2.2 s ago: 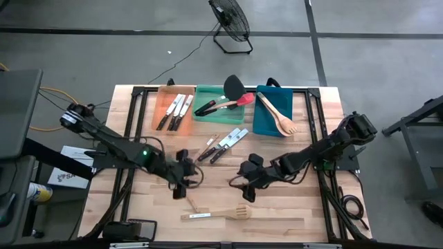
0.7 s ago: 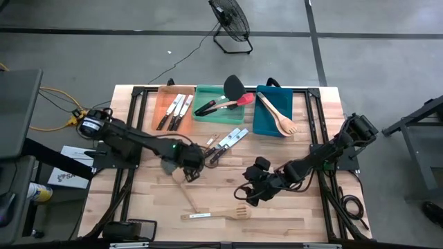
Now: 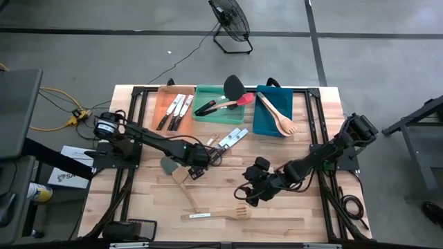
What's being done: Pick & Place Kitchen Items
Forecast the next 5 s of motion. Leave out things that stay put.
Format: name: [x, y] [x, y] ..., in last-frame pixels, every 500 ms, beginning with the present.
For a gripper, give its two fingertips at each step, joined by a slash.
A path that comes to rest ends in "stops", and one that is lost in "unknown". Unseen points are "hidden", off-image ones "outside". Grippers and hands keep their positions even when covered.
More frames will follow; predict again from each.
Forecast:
plain wooden spatula: [195, 158] [195, 158] [195, 157] [194, 156] [192, 156] [190, 156] [189, 157] [189, 157] [189, 157] [188, 156] [184, 158]
grey silicone spatula with wooden handle: [179, 183] [179, 182] [179, 182] [178, 182] [176, 182] [175, 182] [174, 182] [174, 182] [174, 182] [174, 182] [155, 182]
robot's left gripper: [189, 154]/[195, 165] [188, 154]/[195, 163] [190, 156]/[194, 162] [191, 158]/[193, 160] [190, 158]/[191, 161] [185, 155]/[185, 156] [187, 155]/[187, 155] [188, 152]/[192, 160] [184, 155]/[187, 162] [182, 158]/[184, 161] [181, 157]/[182, 160]

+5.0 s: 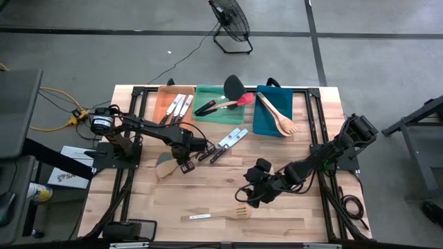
plain wooden spatula: [184, 158] [182, 158] [181, 157] [192, 159] [202, 161] [212, 163] [216, 162] [219, 162] [220, 162] [221, 162] [224, 160]
robot's left gripper: [181, 157]/[182, 160] [180, 158]/[181, 160] [179, 157]/[180, 160] [183, 154]/[184, 157] [196, 159]/[197, 162] [205, 163]/[205, 167] [204, 162]/[204, 166] [213, 162]/[213, 166] stops
robot's right gripper: [240, 188]/[244, 177] [241, 189]/[245, 178] [240, 186]/[245, 174] [235, 182]/[241, 171] [224, 179]/[229, 168] [216, 174]/[221, 162] [237, 168]/[241, 157] [227, 168]/[229, 155] [220, 171]/[220, 157] [217, 167]/[217, 161] [217, 164]/[217, 160]

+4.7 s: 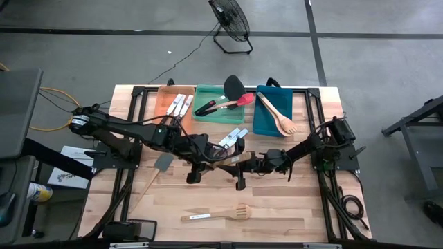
plain wooden spatula: [221, 163] [225, 158] [259, 143] [271, 126] [280, 110] [278, 98] [273, 102] [268, 106] [267, 109] stops
robot's left gripper: [214, 162]/[214, 166] [213, 152]/[213, 165] [209, 149]/[210, 162] [211, 149]/[212, 162] stops
robot's right gripper: [217, 166]/[217, 161] [219, 161]/[220, 157] [247, 134]/[250, 131] [270, 121]/[274, 119] [272, 102]/[275, 101] [271, 92]/[274, 90] [270, 91]/[274, 90] [264, 104]/[273, 100] [263, 110]/[272, 106] [269, 111]/[278, 107] [274, 114]/[283, 109]

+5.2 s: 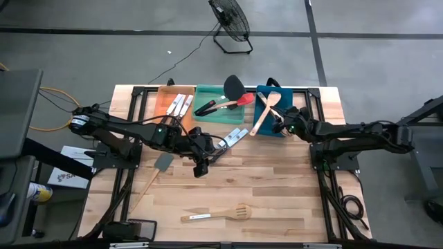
robot's left gripper: [212, 148]/[214, 161] [212, 148]/[214, 161] [211, 148]/[214, 161] [205, 149]/[208, 162] [204, 153]/[206, 166] [200, 168]/[201, 182] [196, 179]/[196, 193] [195, 191]/[193, 205] [191, 198]/[191, 212] [188, 209]/[187, 223] [188, 209]/[187, 222]
robot's right gripper: [275, 115]/[284, 111] [276, 115]/[285, 111] [275, 111]/[283, 107] [270, 118]/[276, 112] [268, 127]/[272, 119] [267, 140]/[270, 131] [269, 152]/[269, 143] [268, 159]/[269, 149] [266, 164]/[268, 154] [265, 166]/[267, 156] [264, 167]/[266, 157]

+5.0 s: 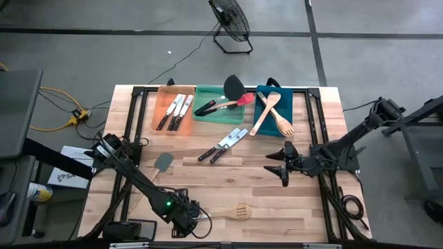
slotted wooden spatula: [218, 214] [218, 214] [218, 212] [219, 210] [219, 207] [219, 205] [219, 202] [217, 197] [215, 193] [220, 177] [228, 168]
robot's left gripper: [188, 209]/[187, 222] [190, 209]/[188, 222] [192, 205]/[189, 218] [194, 199]/[190, 212] [195, 189]/[192, 201] [192, 187]/[189, 197] [191, 190]/[190, 194] [191, 191]/[190, 194] [189, 185]/[189, 188] [189, 170]/[189, 173] [200, 164]/[200, 168]
robot's right gripper: [264, 167]/[266, 157] [263, 167]/[265, 158] [263, 167]/[265, 158] [263, 168]/[265, 158] [263, 168]/[265, 158] [263, 168]/[265, 158] [263, 168]/[265, 158] [263, 168]/[265, 158] [263, 169]/[265, 160] [263, 168]/[265, 158] [255, 171]/[256, 160]

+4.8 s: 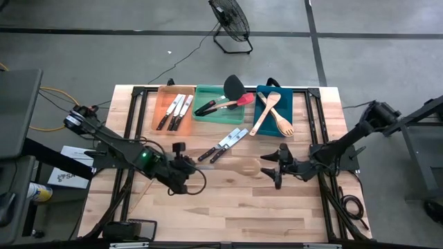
slotted wooden spatula: [224, 167] [233, 171] [241, 169] [244, 170] [244, 169] [245, 159] [259, 139] [274, 122] [273, 112] stops
robot's left gripper: [195, 163]/[195, 167] [205, 165]/[205, 168] [215, 164]/[215, 167] [217, 165]/[217, 169] [218, 166]/[217, 170] [216, 160]/[216, 169] [210, 152]/[212, 165] stops
robot's right gripper: [258, 168]/[260, 158] [252, 174]/[252, 163] [236, 178]/[236, 165] [233, 179]/[233, 164] [232, 174]/[232, 167] [232, 164]/[233, 161] [251, 131]/[254, 128] [258, 113]/[260, 111] [260, 109]/[261, 106] [266, 106]/[266, 103] [269, 110]/[268, 107]

